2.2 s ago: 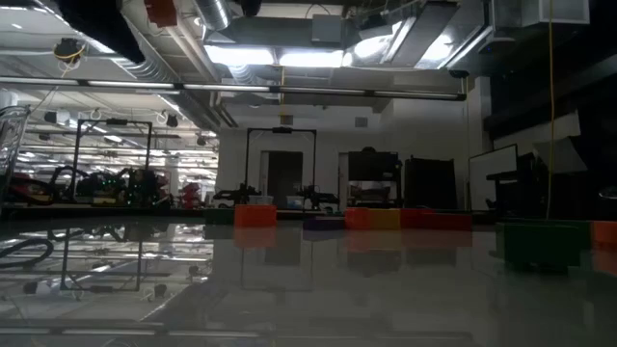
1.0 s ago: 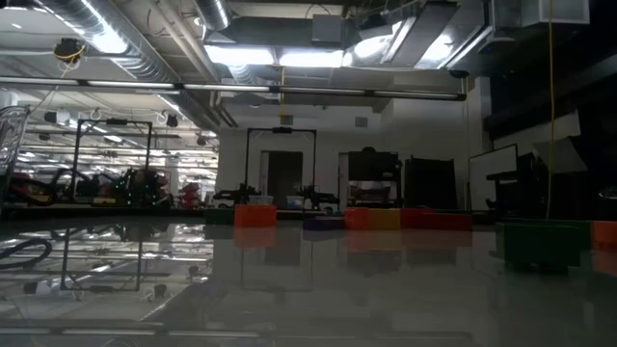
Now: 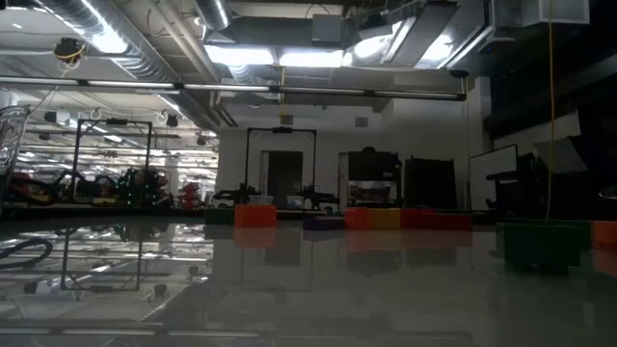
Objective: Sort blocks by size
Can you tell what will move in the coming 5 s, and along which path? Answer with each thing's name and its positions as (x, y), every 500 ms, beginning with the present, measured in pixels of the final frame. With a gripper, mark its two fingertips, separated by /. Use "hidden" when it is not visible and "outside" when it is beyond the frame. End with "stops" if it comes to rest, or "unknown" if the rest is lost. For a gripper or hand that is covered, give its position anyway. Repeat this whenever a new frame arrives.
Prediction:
dark green block: (542, 245) (542, 245) (542, 245) (542, 245) (542, 245) (533, 243) (521, 242) (500, 200) hidden hidden hidden
robot's left gripper: outside outside outside (112, 45)/(104, 24) (142, 46)/(138, 27) (142, 45)/(138, 25) (142, 45)/(138, 25) (155, 37)/(151, 14) (222, 78)/(226, 67) (254, 133)/(263, 134) (257, 167)/(267, 170)
robot's right gripper: outside outside outside/(362, 13) (454, 12)/(436, 49) (512, 164)/(502, 177) (525, 239)/(515, 238) (533, 260)/(524, 255) (503, 160)/(490, 166) outside outside outside

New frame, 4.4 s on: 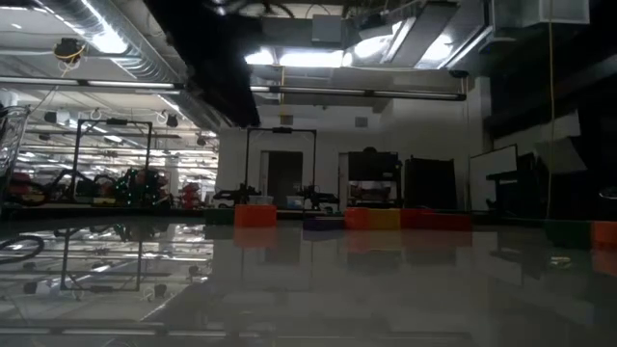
orange block: (255, 216) (255, 216) (254, 210) (246, 183) (239, 155) (203, 109) (10, 23) hidden hidden hidden hidden
robot's left gripper: (247, 124)/(257, 124) (259, 160)/(269, 161) (250, 198)/(259, 204) (255, 215)/(264, 222) (258, 218)/(261, 221) (211, 122)/(212, 118) outside outside outside stops
robot's right gripper: outside outside outside outside outside (448, 71)/(433, 62) (370, 129)/(377, 123) (343, 150)/(356, 147) (341, 176)/(357, 171) (345, 193)/(362, 188) (348, 202)/(365, 196)

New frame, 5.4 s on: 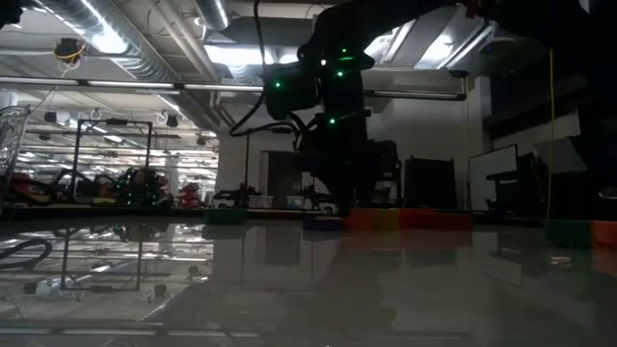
small orange block: (358, 219) (358, 215) (363, 196) (401, 91) hidden hidden hidden hidden hidden hidden hidden
dark green block: (226, 217) (226, 217) (226, 217) (226, 217) (226, 217) (226, 217) (226, 217) (226, 217) (231, 197) (237, 177) (171, 70)
robot's left gripper: outside outside outside (70, 17)/outside (257, 36)/(257, 17) (277, 129)/(284, 125) (250, 186)/(259, 188) (227, 194)/(236, 198) (221, 218)/(228, 223) (227, 215)/(230, 217) (203, 85)/(202, 76)
robot's right gripper: (345, 211)/(363, 203) (345, 219)/(362, 213) (363, 203)/(369, 200) (389, 98)/(393, 104) outside outside outside outside outside outside outside

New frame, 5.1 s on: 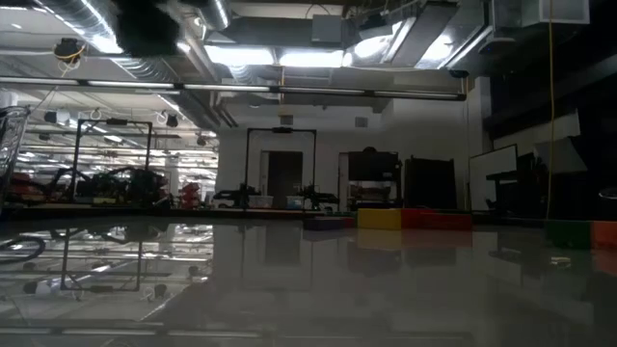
yellow block: (379, 219) (379, 219) (379, 219) (379, 219) (379, 219) (379, 219) (379, 219) (379, 219) (361, 219) (281, 149) (230, 78)
flat purple block: (328, 224) (328, 224) (328, 224) (328, 224) (328, 224) (328, 224) (328, 224) (328, 224) (326, 224) (317, 224) (315, 224)
robot's left gripper: (161, 55)/(159, 43) outside outside outside outside outside outside outside outside (123, 42)/(111, 22) (187, 33)/(188, 7)
robot's right gripper: outside (374, 80)/(374, 80) (360, 180)/(365, 178) (381, 209)/(388, 206) (385, 215)/(391, 212) (382, 208)/(387, 204) (375, 201)/(380, 198) (374, 209)/(385, 202) (376, 224)/(381, 222) (289, 156)/(291, 170) (231, 77)/(229, 93)

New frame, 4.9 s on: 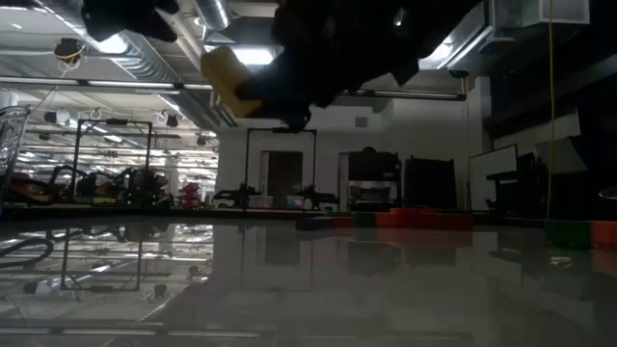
yellow block: (231, 81) (224, 68) (227, 76) (226, 75) (226, 73) (226, 74) (219, 62) (217, 55) (133, 26) hidden hidden
robot's left gripper: (176, 38)/(176, 14) (209, 24)/outside (213, 51)/(214, 28) (211, 48)/(211, 24) (219, 58)/(221, 36) (218, 61)/(219, 38) (214, 64)/(215, 40) (224, 66)/(225, 51) (183, 48)/(174, 29) outside outside
robot's right gripper: (237, 88)/(235, 103) (226, 76)/(225, 90) (229, 80)/(227, 94) (236, 92)/(234, 105) (233, 73)/(229, 90) (234, 88)/(231, 102) (225, 69)/(223, 84) (218, 54)/(217, 71) (226, 36)/(223, 71) (298, 46)/(289, 79) (332, 144)/(323, 143)

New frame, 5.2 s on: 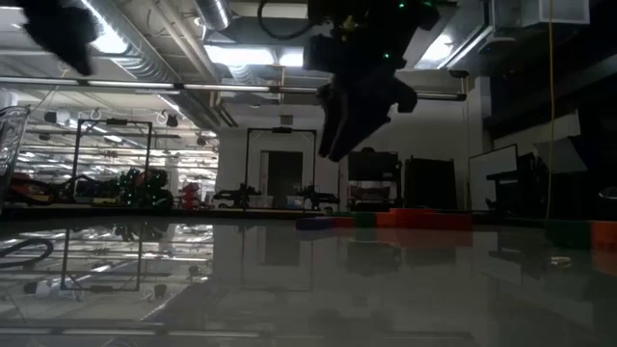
flat purple block: (315, 224) (315, 224) (315, 224) (314, 215) (285, 188) (209, 106) (200, 79) (182, 66) (159, 61) (0, 35) hidden
robot's left gripper: (83, 73)/(58, 39) (161, 70)/(164, 48) (163, 70)/(166, 48) (162, 71)/(165, 48) (175, 70)/(177, 45) (163, 84)/(188, 51) (173, 81)/(197, 51) (181, 73)/(191, 58) (179, 68)/(181, 64) outside outside
robot's right gripper: (333, 154)/(322, 150) (324, 190)/(313, 185) (320, 224)/(310, 217) (333, 234)/(323, 230) (305, 212)/(301, 213) (207, 103)/(207, 103) (195, 72)/(198, 67) (188, 62)/(191, 56) (187, 60)/(190, 56) (200, 76)/(204, 72) (219, 92)/(227, 79)

